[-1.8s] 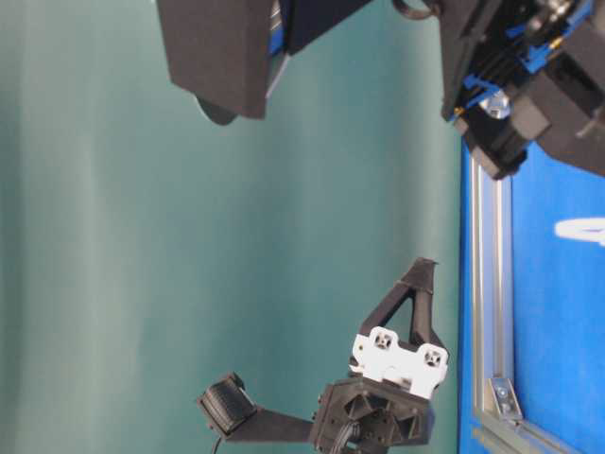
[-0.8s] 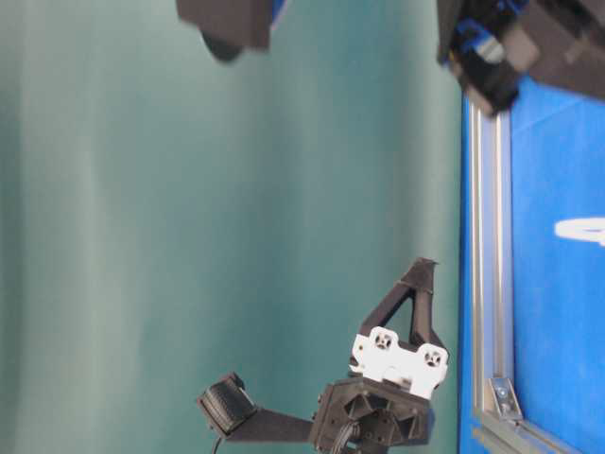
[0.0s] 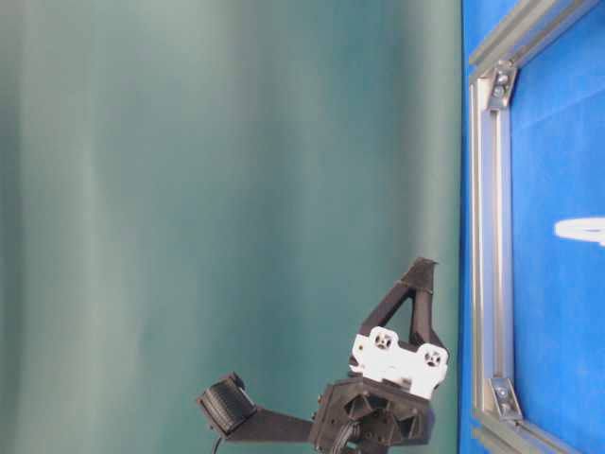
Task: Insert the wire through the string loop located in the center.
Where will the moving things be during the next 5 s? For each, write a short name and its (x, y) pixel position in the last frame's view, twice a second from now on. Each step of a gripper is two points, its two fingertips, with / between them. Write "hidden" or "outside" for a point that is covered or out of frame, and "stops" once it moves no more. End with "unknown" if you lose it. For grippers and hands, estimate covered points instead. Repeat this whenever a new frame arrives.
black USB cable: hidden hidden (582, 132) (579, 132) (579, 132) (579, 132) (579, 132) (578, 137) (579, 168) (597, 219) (597, 241)
right gripper: outside outside (571, 79)/(582, 69) (568, 82)/(579, 71) (568, 82)/(579, 71) (568, 82)/(579, 71) (568, 82)/(579, 71) (567, 88)/(579, 77) (569, 125)/(580, 115) (590, 193)/(600, 183) (591, 218)/(601, 209)

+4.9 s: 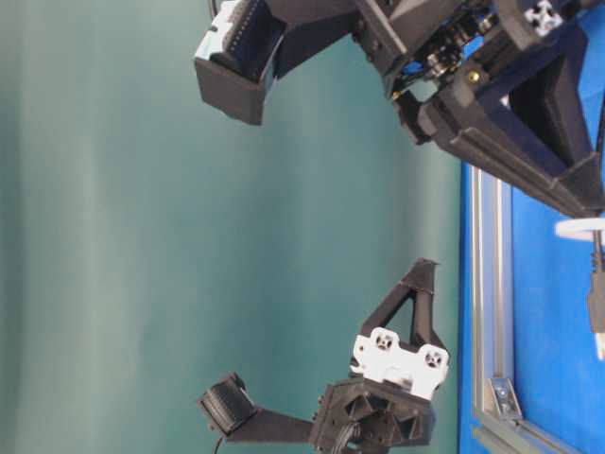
left gripper: (435, 262)/(431, 260) (435, 262)/(431, 260) (444, 271)/(439, 269) (502, 285)/(495, 283) (547, 297)/(533, 292) (557, 293)/(529, 287) (580, 301)/(553, 291) (603, 310)/(579, 296) (603, 307)/(599, 295) (603, 307)/(599, 295) (603, 302)/(602, 294)

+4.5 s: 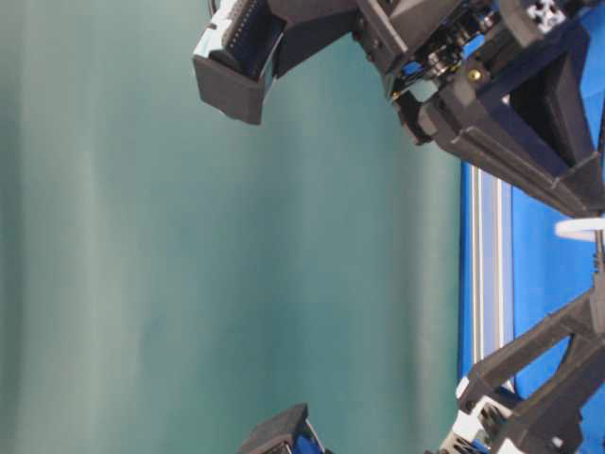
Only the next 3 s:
black USB cable: (598, 241) (600, 244) (602, 248) (602, 248) (601, 246) (600, 269) (595, 374)
left gripper: (603, 307)/(599, 295) (603, 302)/(602, 294) (603, 297)/(603, 292) (603, 295)/(603, 290) (603, 294)/(603, 289) (603, 335)/(603, 331) outside
right gripper: (592, 218)/(602, 209) (594, 218)/(603, 208) (596, 218)/(603, 207) (596, 218)/(603, 207) (573, 214)/(603, 192) (577, 212)/(603, 190) (578, 212)/(603, 189)

